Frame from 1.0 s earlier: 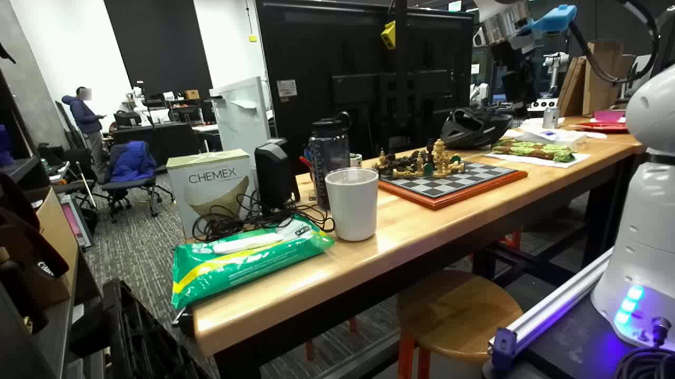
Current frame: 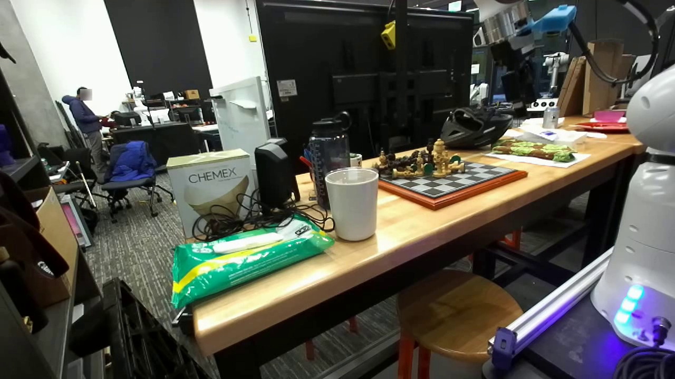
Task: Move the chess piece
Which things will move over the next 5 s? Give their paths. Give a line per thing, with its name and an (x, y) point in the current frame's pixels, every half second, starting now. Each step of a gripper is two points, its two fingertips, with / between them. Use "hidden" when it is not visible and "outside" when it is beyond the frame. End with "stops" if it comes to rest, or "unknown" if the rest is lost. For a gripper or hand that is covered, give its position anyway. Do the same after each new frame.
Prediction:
tall light wooden chess piece: (440, 158) (440, 158) (440, 158) (440, 158) (440, 158) (440, 158) (440, 158) (440, 158) (440, 158) (444, 155) (451, 147)
gripper: (531, 104)/(523, 117) (499, 107)/(492, 120) (468, 109)/(458, 118) (456, 121)/(445, 128) (453, 131)/(439, 137) (454, 136)/(439, 142) (451, 144)/(434, 150) (445, 151)/(434, 155) (442, 154)/(436, 156) (439, 152)/(433, 154) (452, 145)/(445, 147)

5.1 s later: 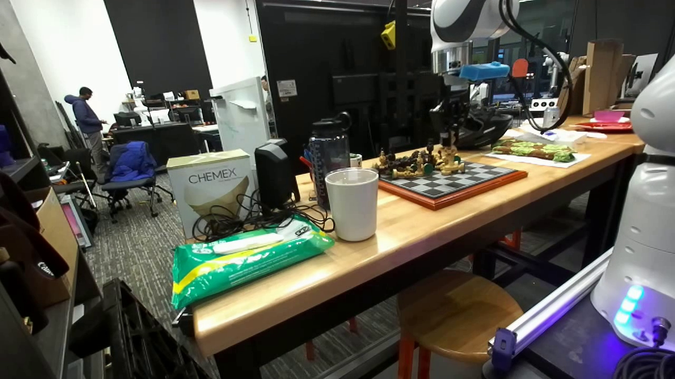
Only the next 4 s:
tall light wooden chess piece: (452, 146) (462, 155) (464, 159) stops
gripper: (454, 145)/(447, 147) (466, 149)/(460, 151) (466, 152)/(460, 154) (468, 154)/(462, 157) (469, 157)/(463, 159) (470, 155)/(460, 159) (472, 148)/(455, 154) (472, 141)/(455, 146) (472, 124)/(453, 129)

